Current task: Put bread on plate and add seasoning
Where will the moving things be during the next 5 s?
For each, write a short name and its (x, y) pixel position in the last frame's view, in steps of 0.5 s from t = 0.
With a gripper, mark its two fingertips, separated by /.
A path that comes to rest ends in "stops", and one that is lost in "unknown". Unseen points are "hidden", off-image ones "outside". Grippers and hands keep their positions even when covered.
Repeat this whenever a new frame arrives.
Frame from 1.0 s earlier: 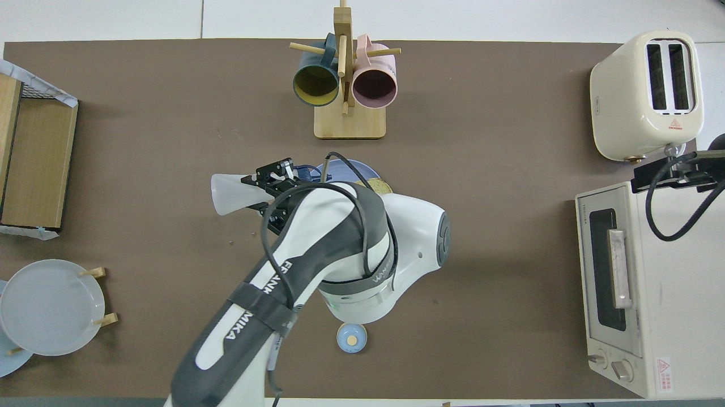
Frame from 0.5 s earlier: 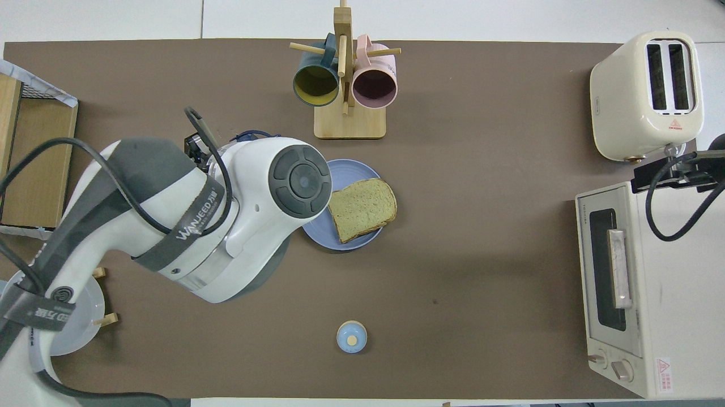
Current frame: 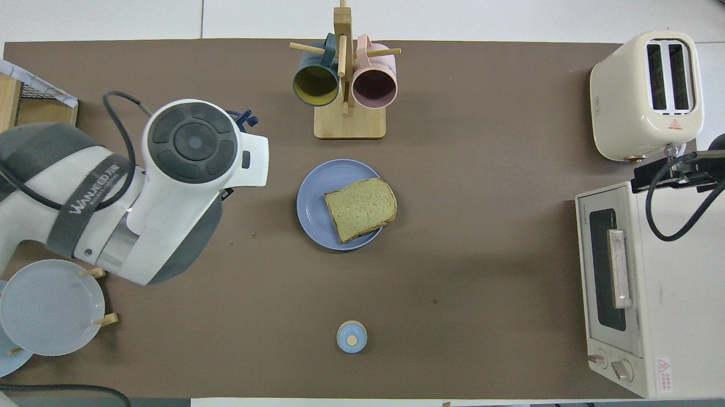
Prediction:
white seasoning bottle with blue cap: (228, 142) (214, 139) (203, 138) (203, 141) (212, 144) (209, 144) (212, 144) (211, 146) (209, 150) stops
robot's left gripper: (197, 170)/(179, 153) (197, 162)/(177, 150) (215, 156)/(193, 150) (215, 150)/(195, 148) (225, 150)/(206, 148) (223, 152)/(205, 150) (226, 152)/(208, 150) (220, 151)/(204, 149) (226, 154)/(194, 150) (229, 159)/(190, 154) (230, 174)/(191, 169)

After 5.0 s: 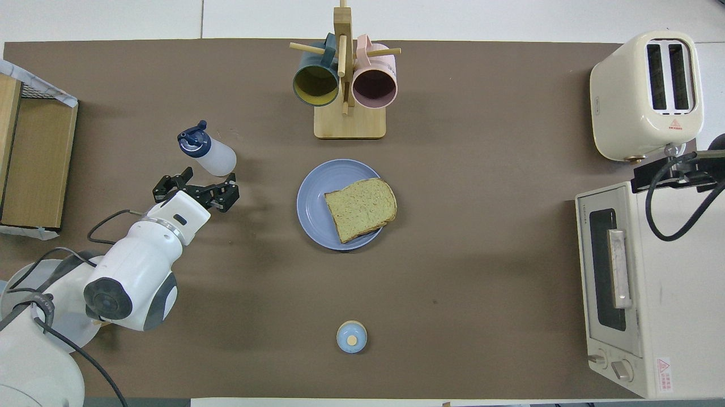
robot's left gripper: (230, 173)/(191, 169) (238, 197)/(198, 191) (277, 217)/(239, 210) (306, 229)/(265, 218) (290, 218)/(245, 209) (237, 194)/(182, 193) (146, 179)/(85, 179) (94, 196)/(29, 191) (96, 210)/(32, 206) (112, 195)/(52, 191) (92, 170)/(26, 170)

